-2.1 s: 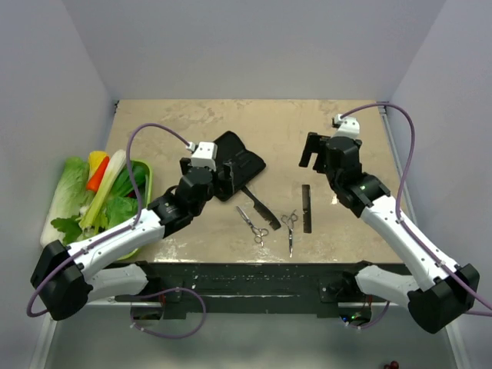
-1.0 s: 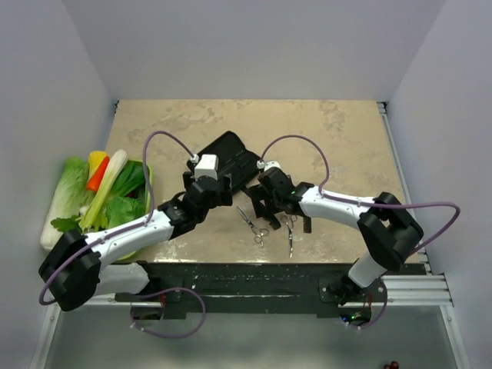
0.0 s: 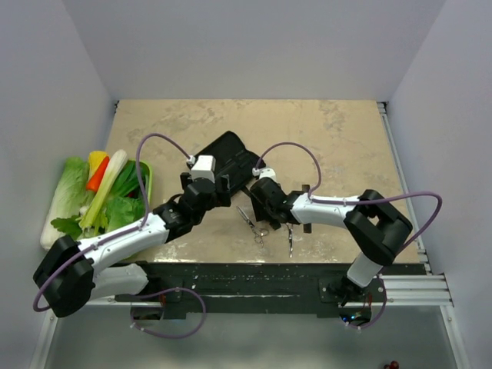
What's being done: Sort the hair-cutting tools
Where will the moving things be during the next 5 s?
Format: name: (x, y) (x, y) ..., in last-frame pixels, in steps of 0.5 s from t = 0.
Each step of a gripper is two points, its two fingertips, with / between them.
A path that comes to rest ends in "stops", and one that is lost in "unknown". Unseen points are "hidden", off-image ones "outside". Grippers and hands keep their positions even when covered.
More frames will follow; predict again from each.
black comb with handle: (262, 208) (263, 210) (262, 223) (261, 236) (261, 243) (263, 243) (266, 242) (266, 241) (264, 240) (263, 239) (259, 230)
robot's left gripper: (201, 187)/(227, 189) (200, 186)/(226, 188) (201, 188)/(227, 190) (202, 190)/(227, 192) (202, 189)/(228, 192) (202, 189)/(228, 192) (202, 190)/(228, 193) (233, 195)/(252, 207) (248, 210)/(255, 229) (234, 195)/(248, 210) (233, 203)/(246, 214)
robot's right gripper: (259, 213)/(272, 209) (262, 218)/(272, 216) (267, 237)/(277, 236) (263, 258)/(274, 256) (261, 271)/(279, 268) (265, 270)/(276, 269) (275, 271)/(285, 269) (286, 265)/(296, 260) (287, 259)/(296, 251) (294, 266)/(301, 256) (290, 258)/(297, 247)

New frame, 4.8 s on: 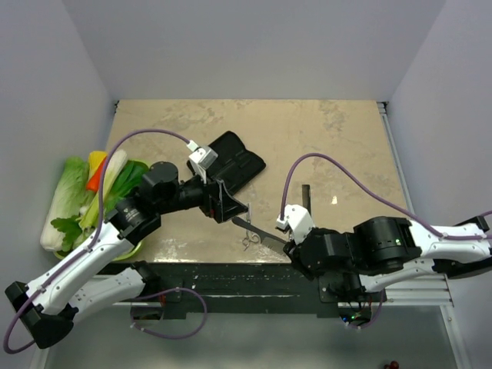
black comb with handle: (261, 234) (256, 225) (251, 222) (251, 229) (251, 229) (254, 219) (254, 220) (251, 223) (247, 224) (243, 224) (239, 225)
robot's left gripper: (232, 195)/(247, 207) (235, 209)/(245, 219) (238, 218)/(243, 225) (239, 220)/(242, 223) (242, 223)/(242, 223) (230, 210)/(230, 211) (216, 211)/(216, 211) (215, 213)/(215, 213) (212, 215)/(212, 215) stops
robot's right gripper: (293, 263)/(300, 252) (286, 254)/(294, 243) (283, 251)/(290, 240) (282, 258)/(288, 247) (283, 260)/(290, 246) (289, 248)/(308, 221) (290, 242)/(296, 216) (275, 246)/(277, 229) (279, 242)/(280, 230) (274, 240)/(275, 235) (275, 237)/(275, 237)

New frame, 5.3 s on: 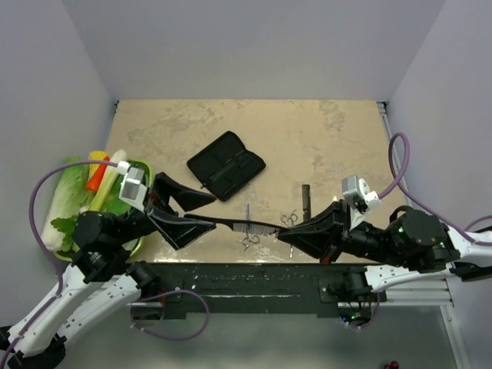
black zip case: (226, 165) (226, 165) (226, 165) (226, 165) (226, 165) (226, 167) (227, 170) (228, 190) (228, 201) stops
black comb with handle: (236, 225) (274, 188) (268, 165) (260, 156) (262, 164) (262, 169) (261, 173) (266, 190) (267, 197) (264, 200) (262, 193)
silver scissors: (249, 227) (249, 227) (249, 227) (249, 227) (249, 227) (249, 227) (249, 227) (249, 227) (250, 238) stops
robot's left gripper: (216, 197)/(216, 221) (185, 183)/(209, 182) (197, 177)/(222, 172) (196, 117)/(219, 109) (211, 131)/(230, 130) (217, 138)/(233, 141) (229, 145)/(234, 147) (242, 161)/(246, 164) (245, 174)/(251, 179) (209, 144)/(228, 144) (187, 179)/(207, 174)
robot's right gripper: (276, 233)/(276, 233) (301, 203)/(301, 203) (282, 180)/(282, 180) (272, 163)/(272, 163) (272, 176)/(272, 176) (273, 180)/(273, 180) (274, 184)/(274, 184) (280, 197)/(281, 197) (284, 204)/(284, 204) (276, 206)/(276, 206) (271, 199)/(272, 199)

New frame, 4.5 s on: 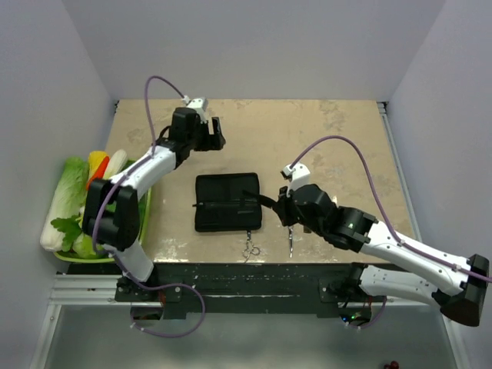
black comb with handle: (264, 200) (262, 192) (260, 188) (257, 184) (254, 183) (252, 180) (251, 182) (251, 187) (245, 187) (237, 185) (233, 184)
robot's left gripper: (205, 142)/(225, 142) (187, 180)/(208, 176) (186, 188)/(203, 183) (183, 189)/(203, 184) (182, 191)/(203, 186) (182, 191)/(202, 186) (180, 196)/(200, 190) (181, 196)/(201, 191) stops
robot's right gripper: (275, 206)/(275, 206) (271, 198)/(272, 198) (270, 192)/(270, 192) (267, 191)/(267, 190) (268, 185)/(268, 185) (269, 181)/(270, 180) (267, 186)/(267, 186) (271, 191)/(272, 191) (264, 191)/(264, 191) (257, 186)/(257, 186) (250, 186)/(250, 186)

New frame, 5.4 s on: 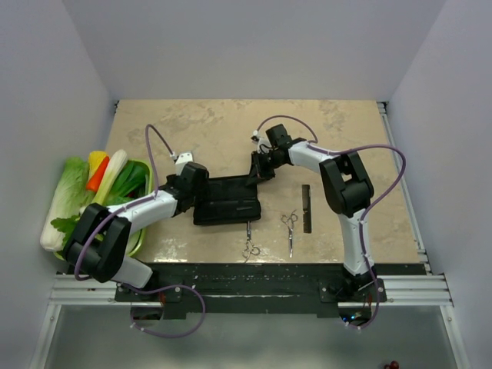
straight black comb: (307, 208) (307, 208) (307, 208) (307, 208) (307, 208) (307, 208) (307, 208) (305, 209) (300, 214) (293, 231) (291, 241)
robot's left gripper: (184, 194)/(204, 190) (184, 194)/(205, 190) (184, 194)/(204, 190) (184, 194)/(204, 189) (192, 184)/(216, 181) (193, 184)/(217, 181) (194, 185)/(218, 182) (196, 186)/(219, 184) (199, 189)/(222, 187) stops
robot's right gripper: (247, 185)/(248, 185) (238, 184)/(250, 184) (252, 182)/(269, 180) (277, 173)/(298, 170) (295, 198)/(317, 199) (300, 202)/(320, 204) (301, 203)/(317, 205) (302, 206)/(315, 208) (299, 211)/(305, 212) (292, 230)/(297, 230) (289, 243)/(294, 244)

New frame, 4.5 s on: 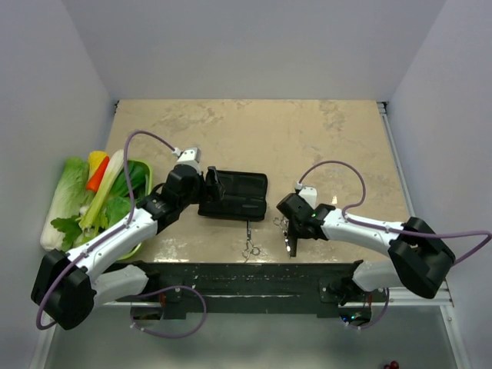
straight black comb: (293, 233) (291, 241) (292, 244) (292, 244) (292, 244) (292, 243) (291, 235) (288, 224) (275, 217) (261, 215) (252, 213)
robot's left gripper: (200, 190)/(223, 188) (201, 189)/(224, 188) (201, 189)/(224, 188) (201, 189)/(224, 188) (202, 190)/(225, 189) (201, 191)/(224, 190) (201, 191)/(225, 191) (230, 183)/(249, 189) (244, 201)/(254, 209) (242, 208)/(250, 215) (242, 209)/(249, 215)
robot's right gripper: (292, 231)/(297, 231) (289, 244)/(294, 245) (293, 253)/(305, 254) (284, 264)/(298, 264) (290, 267)/(304, 268) (288, 267)/(300, 268) (290, 261)/(298, 262) (295, 253)/(303, 251) (287, 249)/(294, 243) (280, 247)/(286, 240) (273, 247)/(279, 239)

